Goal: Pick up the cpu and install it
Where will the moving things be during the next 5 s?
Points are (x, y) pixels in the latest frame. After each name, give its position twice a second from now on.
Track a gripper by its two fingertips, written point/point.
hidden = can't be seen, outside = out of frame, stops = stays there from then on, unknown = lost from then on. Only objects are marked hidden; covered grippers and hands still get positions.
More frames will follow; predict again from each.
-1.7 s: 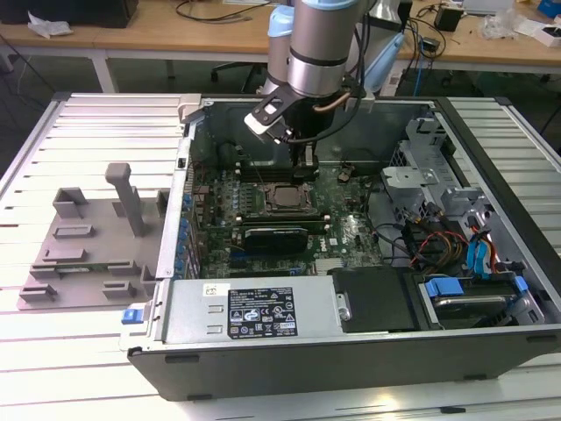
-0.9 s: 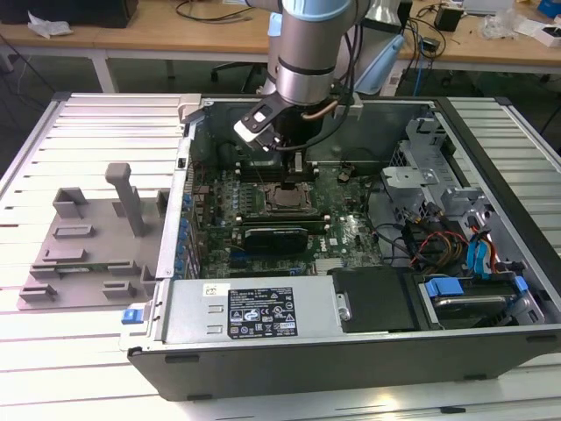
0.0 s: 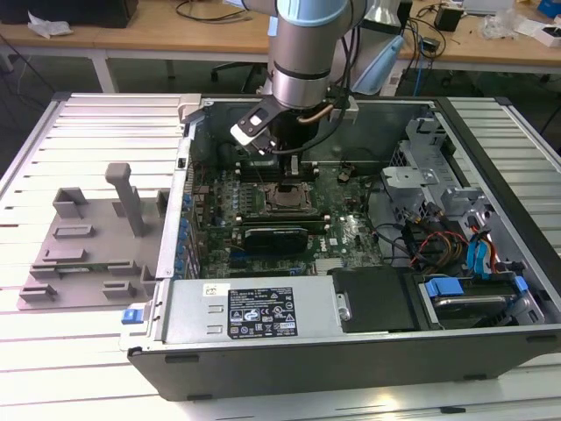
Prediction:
gripper: (283, 193)/(283, 192) (284, 185)/(284, 185) (284, 180)/(284, 180) stops

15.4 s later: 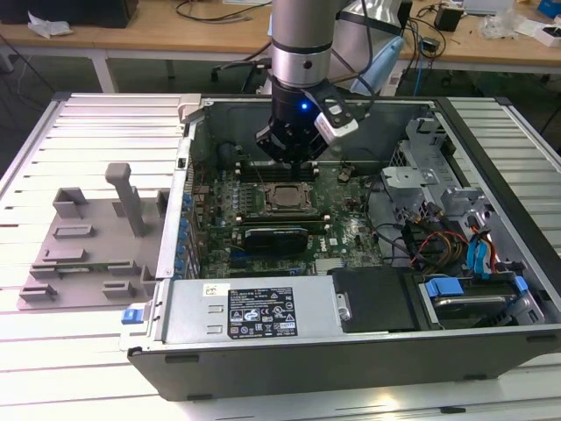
gripper: (293, 180)/(293, 180) (293, 180)/(293, 180) (293, 180)/(293, 180) (293, 179)/(293, 180) (289, 180)/(289, 180) (289, 179)/(288, 179) (289, 175)/(289, 175) (289, 173)/(289, 174) (290, 171)/(289, 171) (290, 166)/(290, 166) (290, 166)/(290, 166)

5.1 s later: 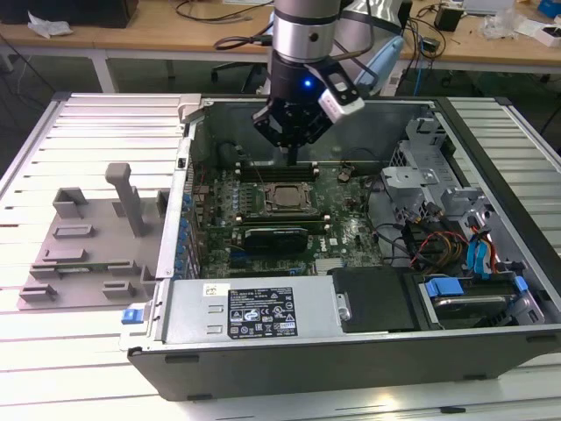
gripper: (290, 166)/(289, 166) (286, 166)/(286, 166) (282, 166)/(282, 166) (279, 166)/(279, 166) (276, 166)/(276, 166) (275, 166)/(274, 166) (272, 166)/(272, 166) (270, 166)/(270, 166) (268, 166)/(267, 166) (265, 164)/(264, 164) (252, 160)/(252, 160)

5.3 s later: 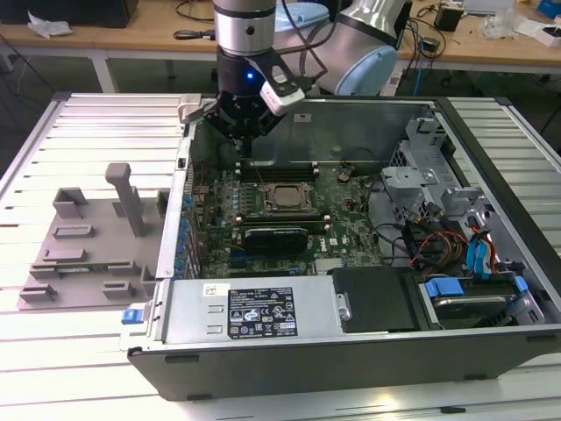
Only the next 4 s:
metal CPU socket lever: (258, 172) (258, 172) (258, 172) (260, 171) (262, 171) (264, 171) (273, 173) (282, 175) (282, 175)
gripper: (247, 158)/(246, 158) (243, 157)/(242, 157) (244, 161)/(243, 161) (248, 161)/(248, 161) (255, 161)/(254, 161) (259, 161)/(258, 161) (262, 161)/(262, 161) (268, 161)/(268, 161) (268, 164)/(268, 164)

